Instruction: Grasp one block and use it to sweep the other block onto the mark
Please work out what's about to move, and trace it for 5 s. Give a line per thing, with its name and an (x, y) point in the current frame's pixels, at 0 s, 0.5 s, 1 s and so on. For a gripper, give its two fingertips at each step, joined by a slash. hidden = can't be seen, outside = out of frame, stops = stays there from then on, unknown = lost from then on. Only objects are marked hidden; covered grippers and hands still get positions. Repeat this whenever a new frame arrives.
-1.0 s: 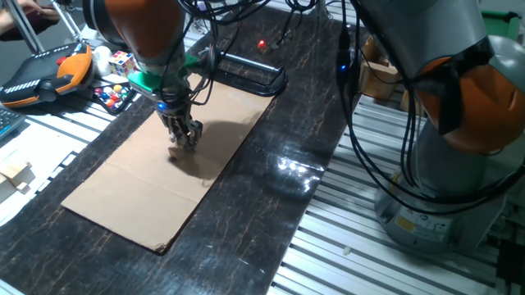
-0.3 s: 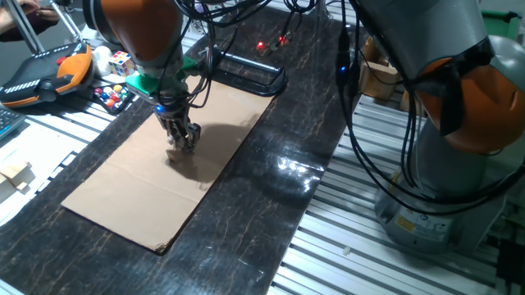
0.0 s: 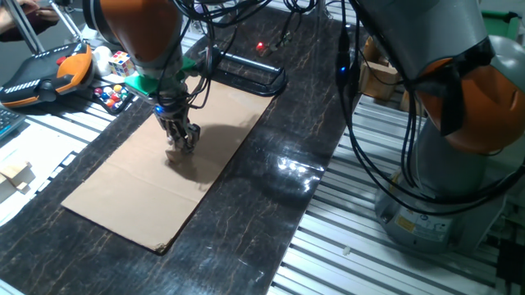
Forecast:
gripper: (180, 143)/(188, 148) (179, 143)/(187, 149) (179, 144)/(187, 149) (178, 144)/(186, 149) (177, 143)/(187, 149) (174, 132)/(193, 144) (178, 117)/(193, 125) (187, 103)/(191, 104) (191, 99)/(191, 99) (195, 96)/(195, 96) (195, 96)/(196, 96)

